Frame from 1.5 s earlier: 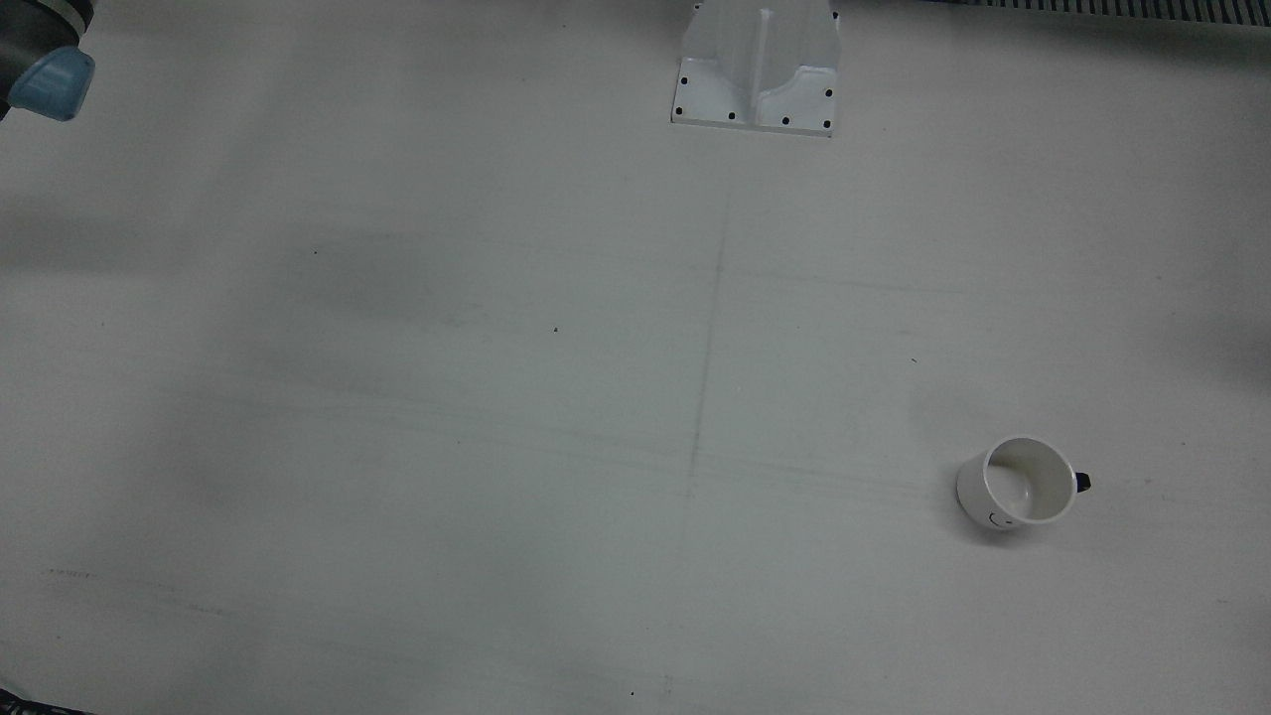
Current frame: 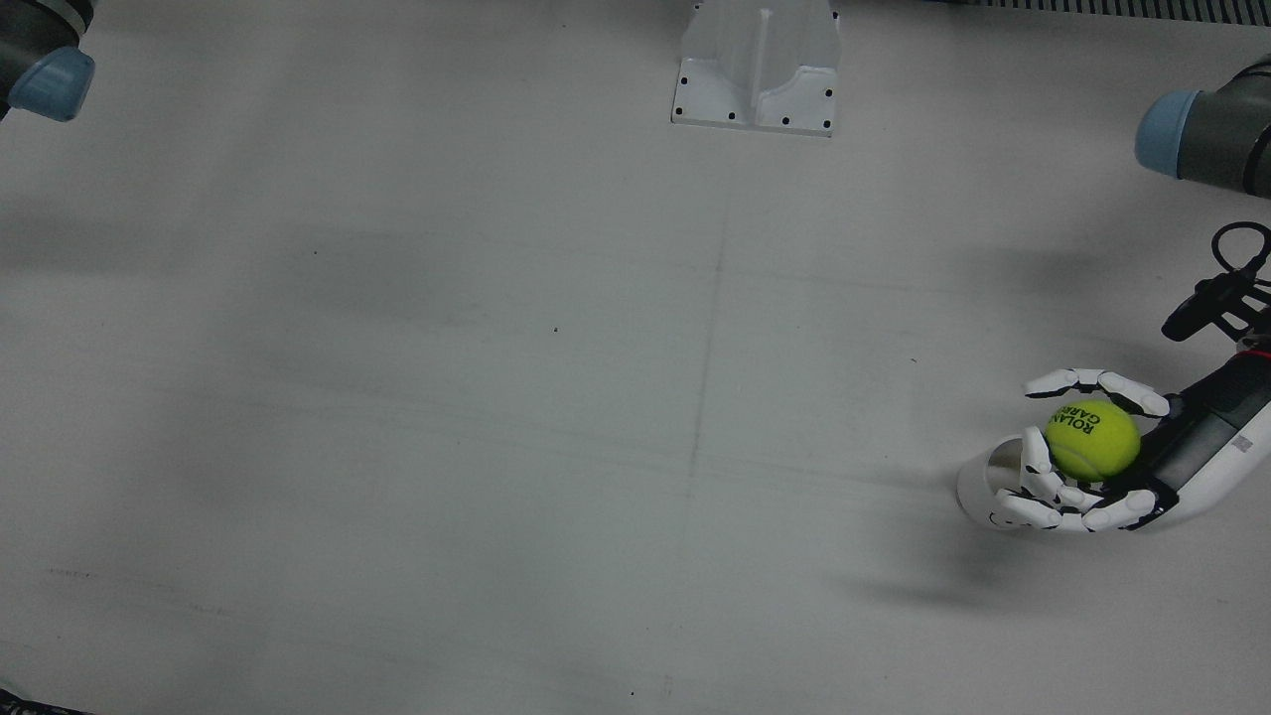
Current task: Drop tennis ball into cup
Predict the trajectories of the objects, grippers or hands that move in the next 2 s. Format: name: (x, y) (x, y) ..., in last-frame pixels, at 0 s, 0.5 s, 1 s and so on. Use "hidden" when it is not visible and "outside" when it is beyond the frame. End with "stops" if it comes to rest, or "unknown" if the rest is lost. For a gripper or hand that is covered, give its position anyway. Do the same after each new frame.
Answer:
yellow tennis ball: (1092, 439) (1075, 444) (1054, 459) (1033, 477) (1013, 493)

